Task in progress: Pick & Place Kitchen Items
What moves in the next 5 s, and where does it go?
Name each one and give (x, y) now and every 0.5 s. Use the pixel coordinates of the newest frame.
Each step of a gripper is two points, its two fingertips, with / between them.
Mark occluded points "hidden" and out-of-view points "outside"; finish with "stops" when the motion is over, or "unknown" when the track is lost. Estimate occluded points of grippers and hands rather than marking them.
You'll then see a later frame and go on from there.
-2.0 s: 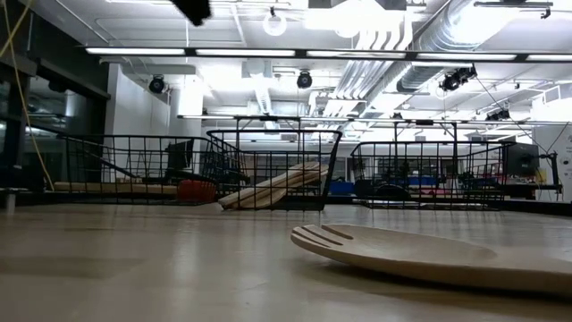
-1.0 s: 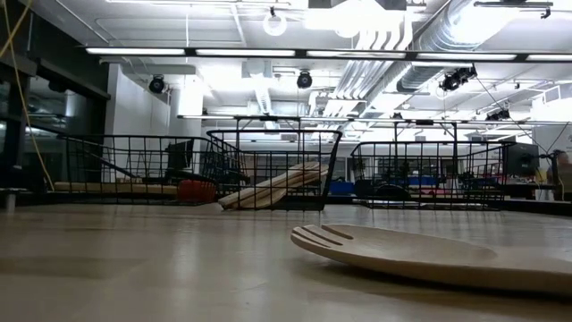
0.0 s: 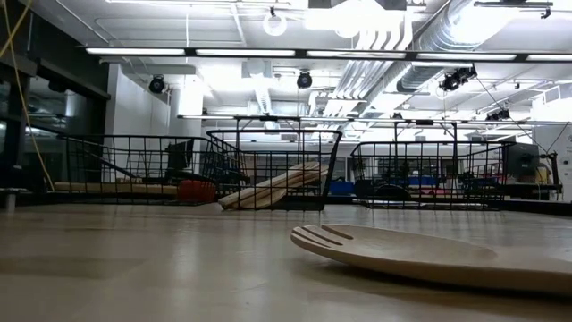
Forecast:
wooden slotted spoon: (460, 259) (458, 259) (449, 258) (443, 255) (428, 202) (391, 124) (349, 42) (336, 53) (323, 66) (306, 62) (297, 57)
robot's left gripper: outside outside outside outside (161, 8)/outside (193, 42)/(206, 28) (242, 38)/(254, 26) (282, 58)/(289, 46) (289, 71)/(289, 59) (294, 66)/(294, 54) (294, 57)/(294, 45)
robot's right gripper: outside outside outside outside (539, 222)/(530, 219) (421, 83)/(419, 85) (361, 47)/(361, 49) (342, 52)/(343, 54) (329, 70)/(330, 73) (308, 63)/(309, 66) (301, 59)/(302, 62)

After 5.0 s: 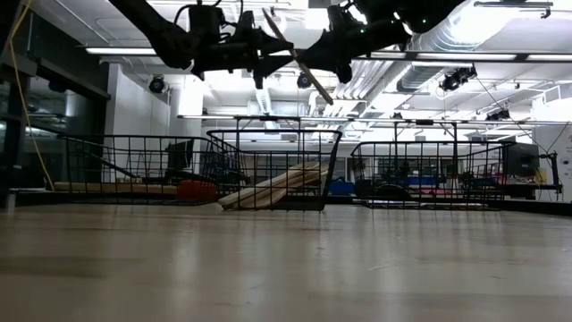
wooden slotted spoon: (297, 57) (295, 59) (294, 64) (287, 82) (278, 100) (272, 114) (266, 125) (260, 138) (261, 159) (267, 178) (267, 178)
robot's left gripper: (294, 57)/(294, 45) (296, 50)/(295, 44) (295, 55)/(295, 49) (295, 74)/(296, 69) (273, 96)/(277, 92) (278, 113)/(283, 110) (271, 122)/(277, 119) (270, 137)/(276, 135) (269, 141)/(275, 139) (268, 142)/(276, 138) (267, 113)/(268, 113)
robot's right gripper: (301, 59)/(302, 62) (297, 61)/(298, 64) (302, 59)/(305, 70) (334, 62)/(339, 77) (343, 64)/(351, 76) (352, 68)/(360, 82) (355, 73)/(364, 86) stops

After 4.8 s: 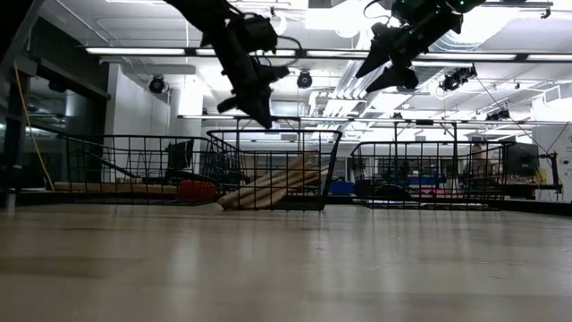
robot's left gripper: (270, 131)/(271, 130) (272, 82)/(273, 82) (241, 65)/(241, 64) (206, 64)/(206, 63) (167, 50)/(167, 49) (160, 65)/(160, 65) (162, 81)/(162, 81) (158, 111)/(158, 110) stops
robot's right gripper: (358, 76)/(367, 89) (361, 45)/(362, 62) (368, 22)/(367, 46) (380, 22)/(377, 51) (447, 6)/(434, 39) (449, 27)/(436, 57) (445, 43)/(433, 72) (444, 47)/(433, 76) stops

